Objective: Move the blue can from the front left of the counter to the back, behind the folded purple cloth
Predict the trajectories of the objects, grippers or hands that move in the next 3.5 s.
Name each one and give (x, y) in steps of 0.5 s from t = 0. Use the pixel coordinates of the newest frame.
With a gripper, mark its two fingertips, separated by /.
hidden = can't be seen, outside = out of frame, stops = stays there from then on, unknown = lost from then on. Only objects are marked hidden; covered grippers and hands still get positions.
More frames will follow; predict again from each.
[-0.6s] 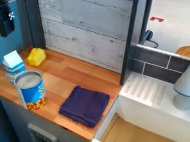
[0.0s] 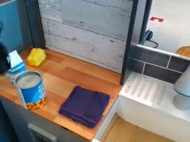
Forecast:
blue food can: (31, 90) (31, 90) (31, 90) (36, 87) (44, 80) (53, 74) (61, 68) (69, 63)
black robot gripper: (2, 74)/(0, 67) (6, 93)/(0, 85) (10, 112)/(0, 103) (23, 105)/(9, 97) (39, 94)/(23, 87) (48, 85)/(31, 78) (56, 77)/(39, 69) (62, 70)/(46, 62)

